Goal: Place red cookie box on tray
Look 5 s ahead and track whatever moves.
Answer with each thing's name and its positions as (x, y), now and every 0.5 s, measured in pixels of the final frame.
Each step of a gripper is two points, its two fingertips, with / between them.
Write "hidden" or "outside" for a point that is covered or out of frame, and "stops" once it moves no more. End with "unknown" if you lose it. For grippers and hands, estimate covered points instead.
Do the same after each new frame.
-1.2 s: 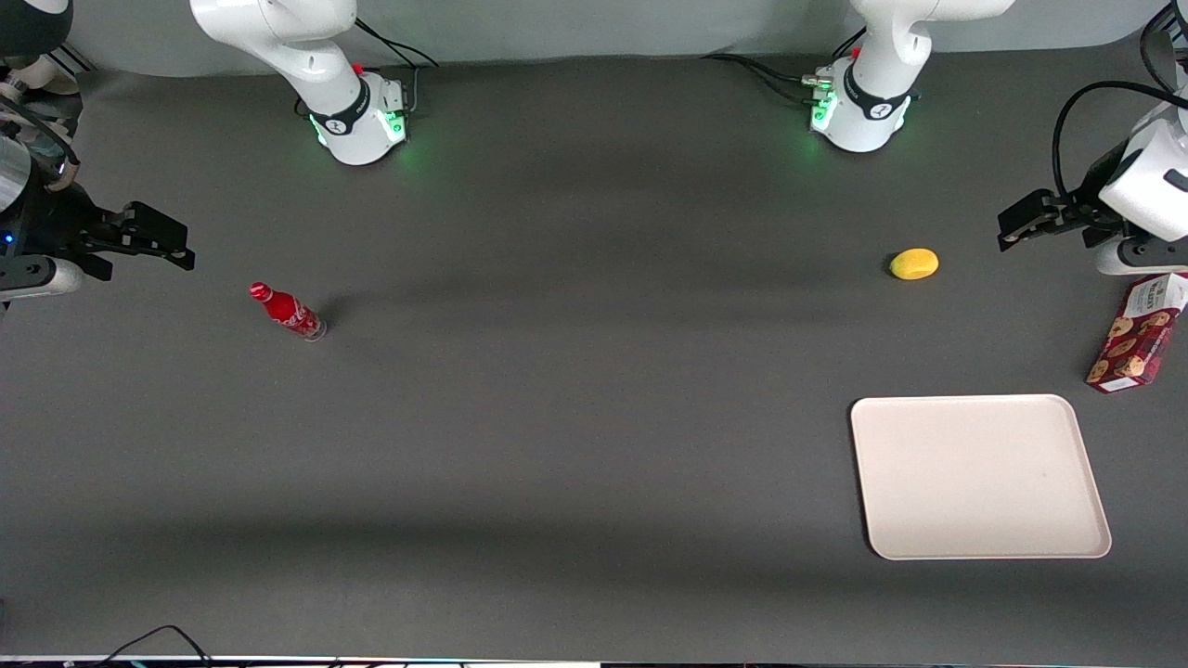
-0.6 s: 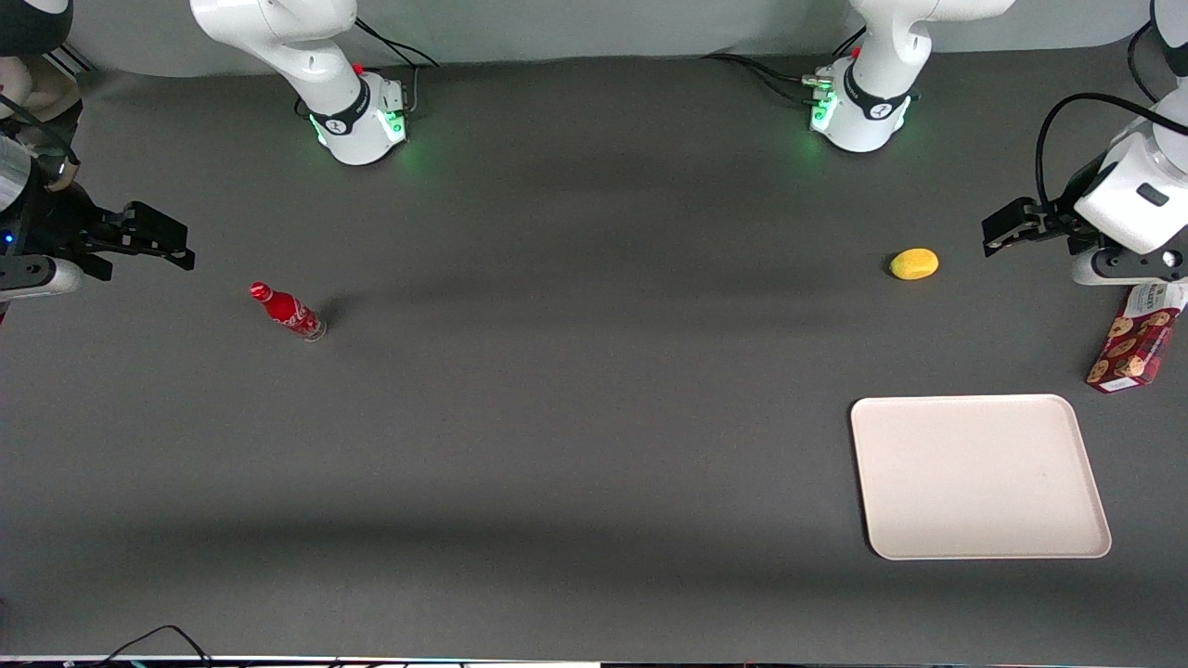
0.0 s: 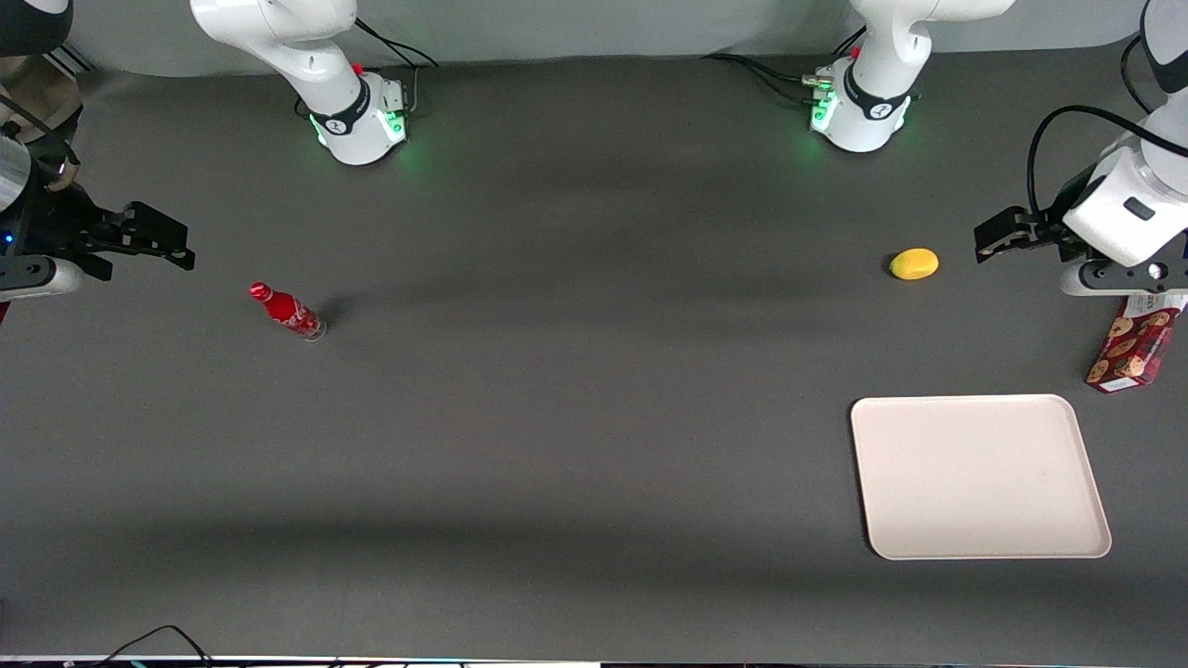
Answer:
gripper: (982, 258)/(1058, 257) (1011, 257)/(1089, 260) (1134, 258)/outside outside (1165, 317)/outside (1117, 319)/(1163, 352) (1113, 307)/(1155, 337) (1127, 321)/(1137, 328) (1182, 304)/outside outside outside

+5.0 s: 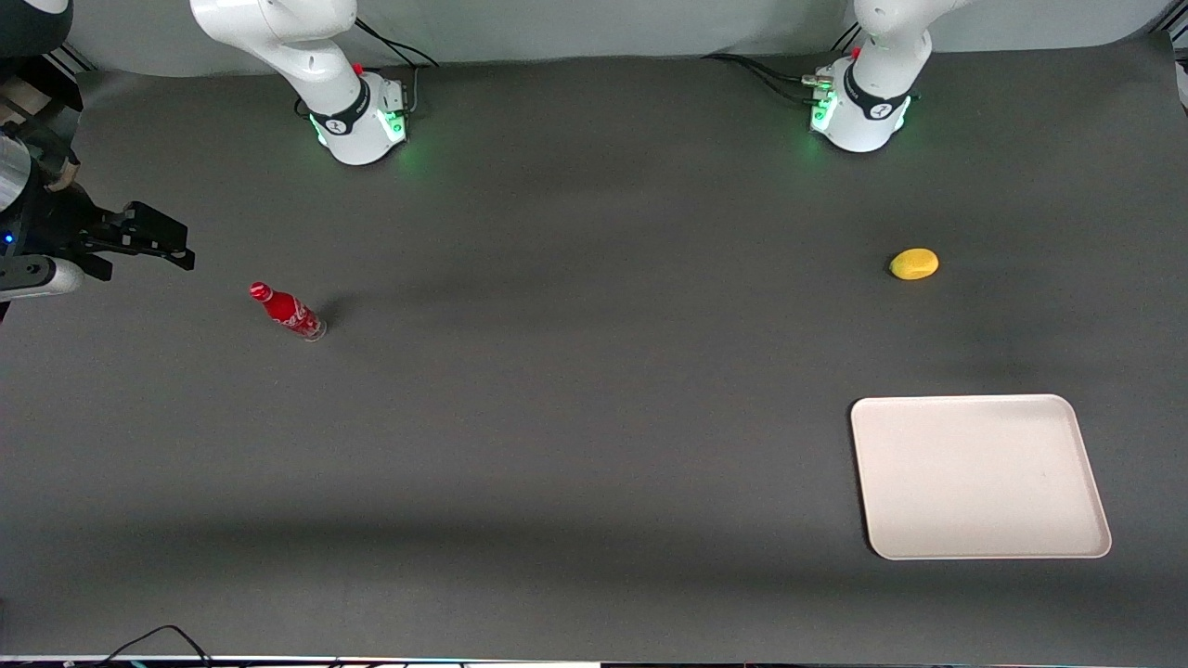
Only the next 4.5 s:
gripper: outside (1170, 405)/(1180, 405) (1104, 434)/(1112, 433) (1079, 448)/(1087, 448) (1069, 453)/(1077, 453) (1064, 456)/(1088, 456) (1067, 461)/(1125, 461) (1137, 418)/outside (1138, 281)/outside (1028, 245)/(1107, 246)

